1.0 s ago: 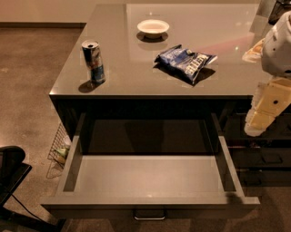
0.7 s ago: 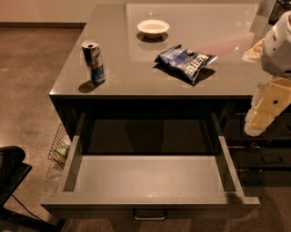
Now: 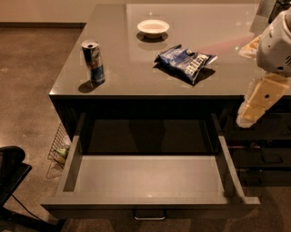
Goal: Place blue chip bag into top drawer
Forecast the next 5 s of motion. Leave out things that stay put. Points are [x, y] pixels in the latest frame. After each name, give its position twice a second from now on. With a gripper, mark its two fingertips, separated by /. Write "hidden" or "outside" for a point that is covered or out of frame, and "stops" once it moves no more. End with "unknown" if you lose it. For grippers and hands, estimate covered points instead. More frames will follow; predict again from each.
blue chip bag: [185, 63] [185, 63] [185, 63] [185, 63] [185, 63] [185, 63] [185, 63] [184, 63] [181, 61] stops
robot gripper: [243, 125]/[240, 53] [239, 117]/[240, 46] [227, 94]/[241, 27] [214, 83]/[236, 20] [201, 72]/[230, 14] [187, 67]/[211, 20] [172, 67]/[196, 29] [172, 68]/[191, 44] [171, 69]/[185, 53] [173, 66]/[182, 55] [174, 65]/[181, 56]

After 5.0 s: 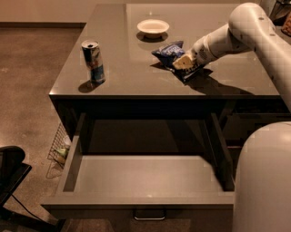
blue chip bag: [180, 60] [195, 31] [199, 25] [197, 30] [189, 45] [177, 66] [164, 93] [153, 116] [147, 131] [148, 139] [156, 161]
robot gripper: [174, 65]/[181, 56] [192, 35]/[203, 22] [196, 29]/[209, 12] [193, 35]/[207, 14] [185, 51]/[199, 27] [174, 73]/[187, 49] [163, 99]/[173, 78] [154, 121]/[161, 103] [148, 136]/[154, 120] [146, 140]/[152, 119] [143, 151]/[149, 115]

